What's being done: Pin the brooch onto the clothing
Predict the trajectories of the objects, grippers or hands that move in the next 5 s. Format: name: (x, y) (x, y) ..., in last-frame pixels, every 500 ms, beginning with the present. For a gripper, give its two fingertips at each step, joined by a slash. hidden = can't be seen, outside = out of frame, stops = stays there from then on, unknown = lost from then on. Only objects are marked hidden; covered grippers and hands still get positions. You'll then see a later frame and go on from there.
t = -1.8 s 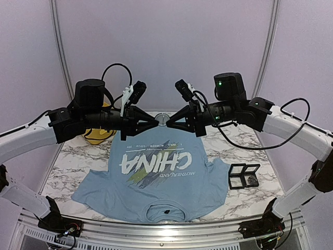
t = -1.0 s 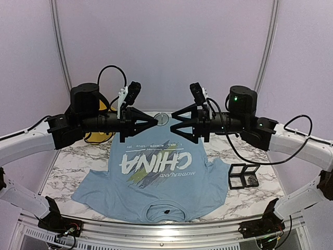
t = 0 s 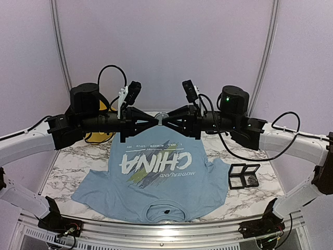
round brooch: (162, 119) (161, 119) (162, 120) (162, 122) (161, 121) (160, 121) (161, 122) (188, 139) (203, 163) (206, 161) (206, 161)
robot's left gripper: (157, 122)/(157, 122) (158, 122)/(158, 122) (157, 124)/(157, 124) (157, 124)/(157, 124) (156, 124)/(156, 124) (156, 124)/(156, 124) (156, 124)/(156, 124) (128, 126)/(145, 132) (96, 176)/(111, 178) (111, 159)/(122, 162) (184, 170)/(188, 180)
robot's right gripper: (163, 122)/(163, 118) (162, 120)/(162, 120) (159, 123)/(160, 121) (165, 130)/(167, 119) (174, 119)/(176, 111) (166, 120)/(167, 116) (165, 122)/(165, 122) (193, 138)/(193, 138) (206, 165)/(206, 165) (208, 162)/(208, 162) (209, 160)/(209, 160)

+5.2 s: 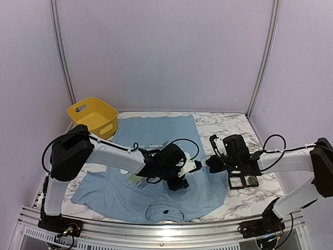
round brooch: (206, 161) (203, 161) (197, 163) (191, 169) (189, 173) (188, 177) (188, 176) (187, 171) (187, 173) (188, 176) (188, 178)
robot's left gripper: (184, 176)/(187, 186) (187, 185)/(187, 185) (185, 184)/(185, 184) (184, 180)/(184, 180) stops
robot's right gripper: (207, 162)/(207, 162) (205, 161)/(205, 161) (199, 165)/(199, 165) (195, 169)/(195, 169) (191, 175)/(191, 175) (191, 179)/(191, 179) (190, 180)/(190, 180) (192, 172)/(192, 171) (191, 174)/(191, 174) (190, 177)/(190, 177) (190, 181)/(190, 180)

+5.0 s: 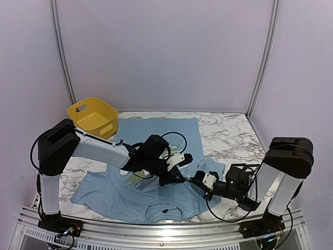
robot's left gripper: (183, 181)/(183, 181) (183, 181)/(183, 181) (183, 182)/(183, 182) (183, 182)/(183, 182) (183, 182)/(183, 182) (183, 182)/(183, 182) (183, 182)/(183, 182) (183, 182)/(183, 182) (181, 179)/(182, 183) (180, 176)/(181, 181) (181, 174)/(181, 177)
robot's right gripper: (190, 181)/(190, 180) (190, 174)/(190, 174) (191, 175)/(191, 175) (190, 179)/(190, 179) (190, 180)/(190, 179) (190, 173)/(190, 173) (190, 176)/(190, 176) stops

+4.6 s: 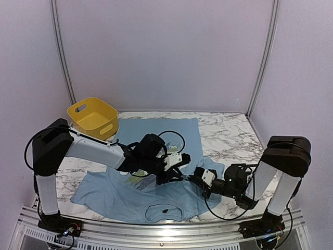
robot's left gripper: (181, 175)/(182, 179) (181, 174)/(181, 178) (181, 177)/(181, 177) (181, 178)/(181, 178) (180, 179)/(180, 179) (176, 170)/(176, 170) (177, 173)/(177, 173) (179, 176)/(179, 176) (180, 179)/(180, 179) (181, 180)/(181, 180) (182, 181)/(182, 181)

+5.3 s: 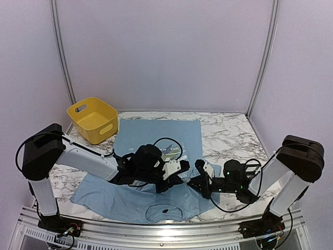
round brooch: (186, 180) (186, 180) (185, 180) (185, 180) (183, 180) (182, 177) (183, 177) (184, 177) (184, 177) (181, 184) (181, 186)
robot's left gripper: (182, 182)/(182, 182) (181, 182)/(181, 182) (180, 183)/(180, 183) (181, 182)/(181, 182) (179, 183)/(179, 183) (178, 180)/(178, 180) (179, 179)/(179, 179) (180, 179)/(180, 179) (179, 179)/(179, 179) (178, 183)/(176, 199) (164, 163)/(169, 181)
robot's right gripper: (188, 182)/(188, 181) (189, 188)/(192, 179) (185, 186)/(186, 177) (184, 184)/(184, 181) (181, 183)/(181, 182) (181, 180)/(181, 180) (182, 178)/(182, 178) (184, 179)/(185, 176) (189, 175)/(190, 168) (197, 163)/(201, 159) (207, 168)/(207, 168)

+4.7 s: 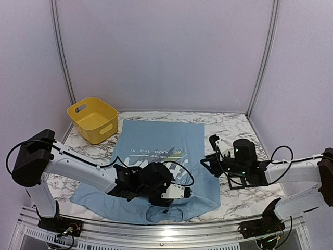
round brooch: (181, 185) (181, 186) (180, 183) (176, 177) stops
blue printed T-shirt: (153, 175) (154, 173) (153, 169) (150, 165) stops
robot's left gripper: (174, 181)/(172, 199) (141, 150)/(150, 157) (129, 140)/(138, 143) (124, 135)/(135, 140) (112, 166)/(123, 169) (101, 178)/(113, 179) (104, 157)/(116, 159) (108, 151)/(120, 154) (112, 149)/(125, 152) (113, 151)/(126, 154) (114, 152)/(127, 156)
robot's right gripper: (202, 161)/(206, 158) (208, 173)/(208, 173) (214, 169)/(214, 169) (205, 160)/(205, 160) (175, 199)/(175, 199) (185, 210)/(185, 210) (225, 168)/(234, 169) (213, 139)/(225, 134) (232, 167)/(233, 152) (236, 172)/(236, 163) (235, 166)/(234, 163)

